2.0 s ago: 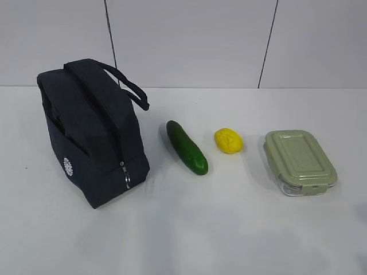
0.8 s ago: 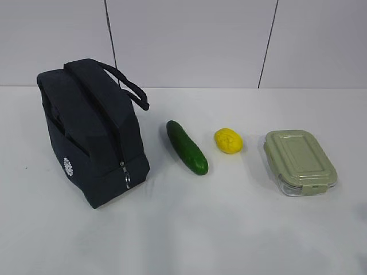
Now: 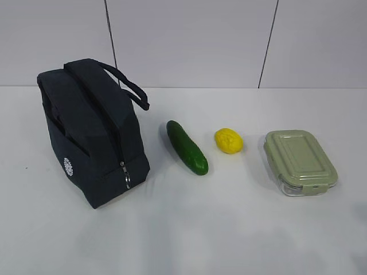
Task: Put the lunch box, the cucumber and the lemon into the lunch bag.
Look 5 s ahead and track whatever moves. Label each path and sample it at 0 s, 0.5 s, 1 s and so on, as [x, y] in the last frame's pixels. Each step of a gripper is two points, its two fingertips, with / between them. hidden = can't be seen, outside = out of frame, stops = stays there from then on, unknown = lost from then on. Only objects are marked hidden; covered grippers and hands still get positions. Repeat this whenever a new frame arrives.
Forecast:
robot's right gripper: outside outside outside [364, 140]/outside [331, 105]/[363, 113] [292, 109]/[318, 111] [328, 112]/[351, 116] [328, 127]/[341, 136] [325, 138]/[335, 148] [315, 137]/[326, 149] [308, 145]/[319, 155]

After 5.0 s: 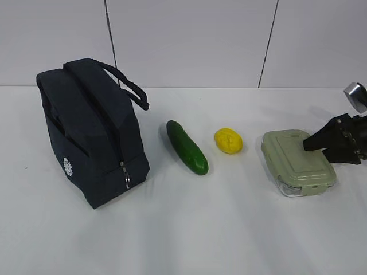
lunch box with green lid: [299, 163] [299, 163] [295, 162] [294, 161] [293, 160] [294, 158] [299, 140] [293, 119] [273, 108] [259, 99] [258, 99]
robot's left gripper: outside outside outside outside outside outside outside outside outside [15, 97]/[29, 70] [45, 97]/[56, 72]
robot's right gripper: [307, 146]/[319, 156] [303, 147]/[313, 158] [303, 146]/[311, 155] [303, 145]/[310, 154] [303, 144]/[310, 153] [302, 142]/[310, 152] [309, 128]/[318, 139] [297, 92]/[307, 103] [269, 82]/[277, 95] [268, 80]/[276, 93] [268, 79]/[276, 92]

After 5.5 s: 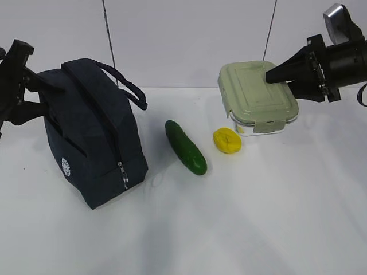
dark navy lunch bag: [93, 133] [105, 143] [108, 153] [107, 155] [113, 152] [115, 149] [112, 149] [108, 149] stops
lunch box with green lid: [258, 98] [258, 98] [256, 96] [234, 85] [200, 81] [187, 71] [176, 79] [164, 91] [149, 110] [133, 131] [129, 135]
robot's left gripper: [58, 105]/[65, 88] [72, 104]/[72, 104] [73, 109]/[73, 109] [75, 107]/[75, 107] [93, 107]/[94, 107] [96, 103]/[97, 103] [97, 101]/[97, 100] [96, 100]/[97, 99] [97, 98]/[97, 98] [106, 98]/[106, 98] [105, 97]/[106, 97]
robot's right gripper: [268, 79]/[276, 92] [268, 79]/[276, 91] [271, 74]/[279, 86] [248, 55]/[258, 69] [212, 62]/[222, 76] [199, 35]/[207, 54] [184, 59]/[199, 70] [161, 63]/[179, 71] [150, 87]/[170, 89] [124, 105]/[145, 105] [122, 106]/[143, 107]

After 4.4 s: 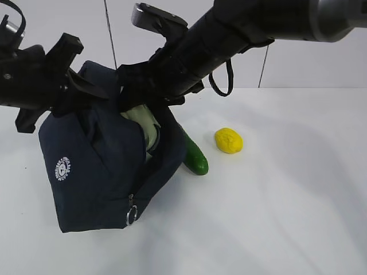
lunch box with green lid: [133, 131] [129, 134] [126, 138] hidden hidden hidden hidden hidden hidden hidden hidden
robot's left gripper: [106, 98]/[106, 98] [106, 97]/[106, 97] [105, 97]/[105, 96] [104, 96]/[105, 95] [104, 95]/[104, 95] [104, 96]/[104, 96] [102, 98]/[102, 98] [97, 100]/[97, 99] [95, 106]/[95, 106] [96, 109]/[96, 109] [96, 109]/[96, 109]
robot's right gripper: [124, 104]/[145, 104] [122, 106]/[143, 107] [120, 109]/[141, 110] [109, 117]/[131, 121] [102, 117]/[130, 122] [136, 79]/[164, 83] [210, 108]/[235, 101] [202, 126]/[224, 118] [186, 131]/[207, 124] [184, 146]/[204, 139] [181, 153]/[201, 145]

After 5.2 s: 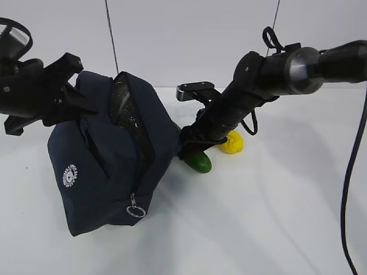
green cucumber: [188, 148] [187, 147] [215, 100] [186, 79] [143, 95] [133, 113] [135, 124] hidden hidden hidden hidden
robot's left gripper: [96, 109]/[96, 109] [96, 109]/[97, 109] [96, 108]/[96, 108] [92, 104]/[92, 104] stops
robot's right gripper: [182, 153]/[198, 147] [183, 151]/[195, 146] [211, 109]/[223, 104] [196, 76]/[210, 77] [126, 96]/[145, 95] [132, 125]/[150, 122] [125, 128]/[143, 126] [116, 116]/[144, 112] [166, 85]/[193, 77] [225, 106]/[250, 98] [225, 140]/[246, 129]

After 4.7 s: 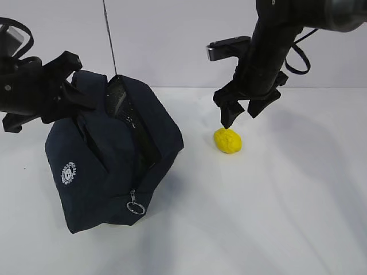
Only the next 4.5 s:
yellow lemon: [228, 141] [228, 141] [227, 143] [226, 130] [218, 93] [172, 76] [131, 111] [131, 134] [132, 142] [132, 143]
robot's right gripper: [227, 123]/[250, 114] [223, 144]/[244, 132] [217, 152]/[236, 141] [219, 149]/[233, 141] [218, 104]/[235, 97] [160, 86]/[181, 82] [122, 120]/[143, 114] [114, 123]/[144, 113] [156, 80]/[183, 73] [149, 96]/[171, 96]

